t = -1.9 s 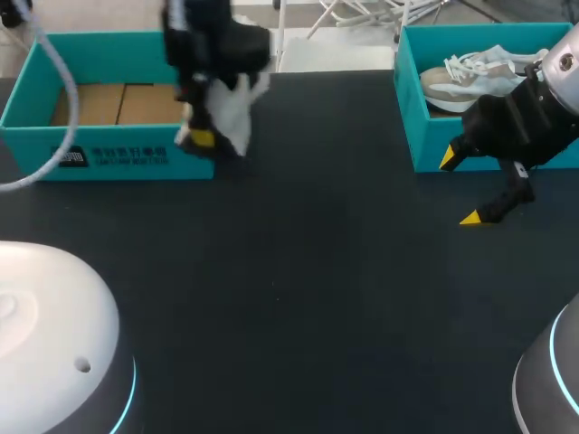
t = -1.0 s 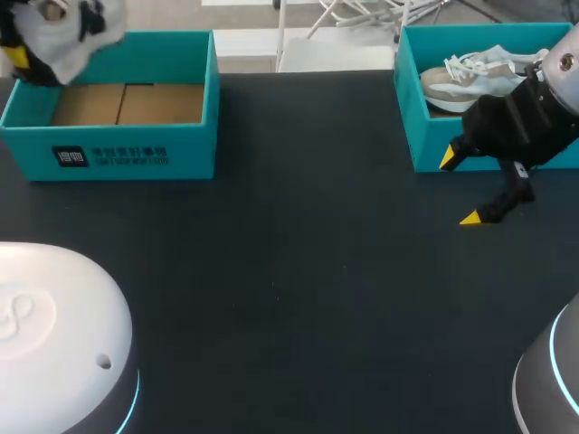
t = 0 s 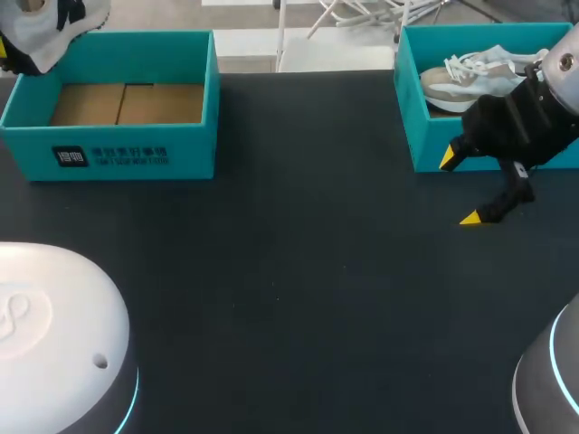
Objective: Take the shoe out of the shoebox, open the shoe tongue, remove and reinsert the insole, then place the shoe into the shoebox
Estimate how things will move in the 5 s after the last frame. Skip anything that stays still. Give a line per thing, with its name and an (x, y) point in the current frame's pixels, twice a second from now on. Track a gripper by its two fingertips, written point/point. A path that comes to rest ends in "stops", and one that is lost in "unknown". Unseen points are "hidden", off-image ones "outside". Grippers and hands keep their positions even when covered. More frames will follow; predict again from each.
white sneaker with black logo: (54, 22) (54, 28) (53, 33) (56, 40) (76, 50) (92, 56) (100, 64) (105, 78) (109, 95) (112, 116) (113, 122)
robot's left gripper: (9, 55)/(1, 59) (18, 66)/(13, 70) (22, 76)/(18, 81) (3, 68)/outside (7, 61)/outside (6, 60)/outside (18, 65)/(8, 62) (32, 79)/(22, 77) (43, 103)/(34, 101) (46, 127)/(37, 126) (51, 145)/(43, 144)

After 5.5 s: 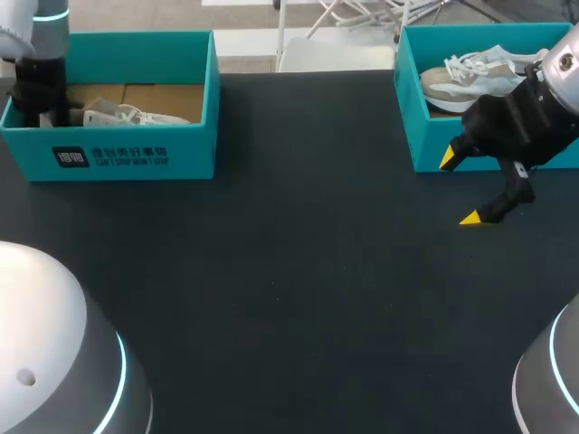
robot's left gripper: (60, 147)/(42, 144) (69, 138)/(31, 131) (65, 133)/(24, 126) (56, 109)/(13, 105) (46, 101)/outside stops
robot's right gripper: (464, 226)/(446, 177) (464, 226)/(446, 177) (464, 226)/(446, 177) (464, 226)/(446, 177) (470, 175)/(467, 128) (455, 148)/(471, 108) (479, 121)/(506, 88) (516, 62)/(554, 47) (512, 53)/(554, 49) (522, 50)/(566, 53) (526, 54)/(557, 56)

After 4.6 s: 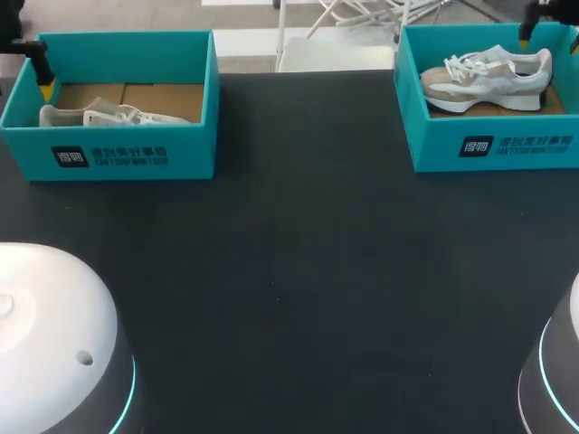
beige and white sneaker: (488, 80) (488, 80) (488, 80) (487, 79) (499, 59) (504, 31) (488, 10) (451, 44) (414, 77) (375, 117) (334, 181)
robot's right gripper: (524, 52)/(567, 55) (526, 56)/(554, 58) (529, 69)/(554, 70) (538, 83)/(551, 82) (551, 76)/(556, 75) (574, 30)/outside outside (568, 15)/(575, 13) (520, 68)/(527, 66) (467, 111)/(473, 110) (426, 179)/(432, 178)

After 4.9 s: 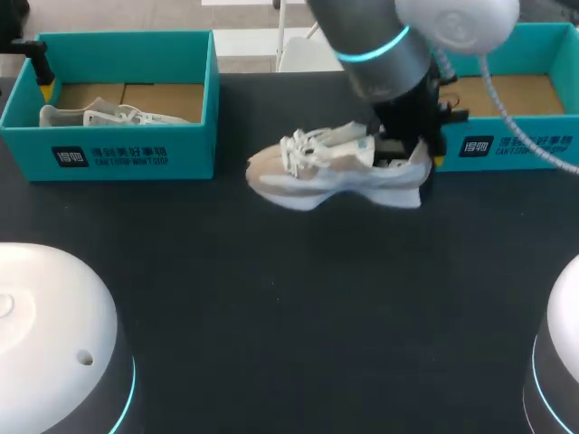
beige and white sneaker: (338, 170) (316, 225) (313, 262) (315, 266) stops
robot's right gripper: (430, 167)/(437, 166) (409, 225)/(416, 225) (400, 257)/(406, 257) (395, 268)/(403, 267) (379, 246)/(425, 239) (393, 198)/(440, 173) (408, 200)/(438, 164) (396, 203)/(417, 168) (418, 214)/(419, 180) (431, 215)/(417, 178) (449, 244)/(440, 202)

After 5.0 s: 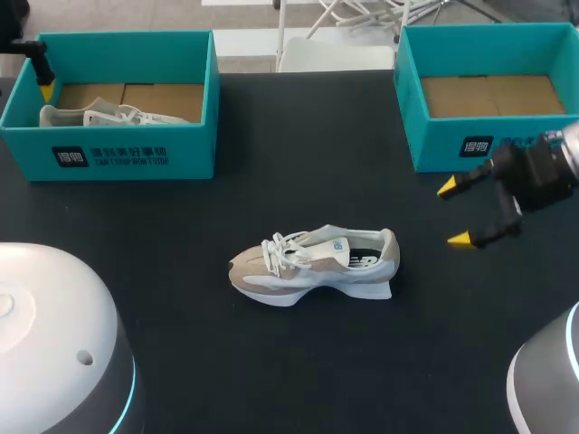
robot's right gripper: (449, 244)/(440, 202) (439, 272)/(435, 230) (438, 275)/(435, 232) (423, 279)/(418, 237) (393, 286)/(388, 245) (379, 291)/(377, 249) (380, 288)/(379, 247) (371, 291)/(372, 250) (356, 294)/(357, 253) (350, 298)/(351, 258) (355, 294)/(354, 257)

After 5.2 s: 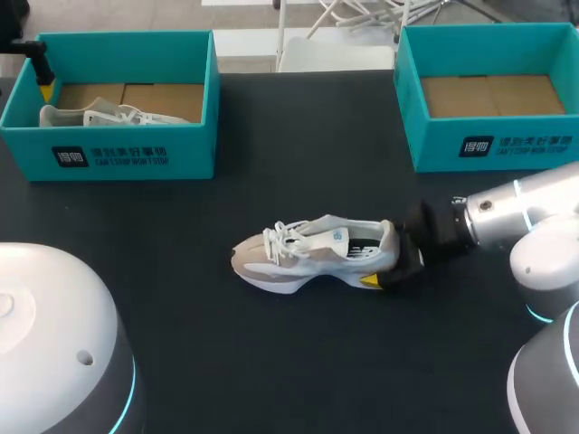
robot's left gripper: (46, 103)/outside (46, 103)/outside (46, 103)/outside (56, 103)/(8, 106) (81, 103)/(33, 121) (123, 119)/(89, 151) (187, 141)/(181, 181) (181, 142)/(200, 178) (204, 164)/(245, 187) (206, 176)/(257, 182) (243, 221)/(293, 210)

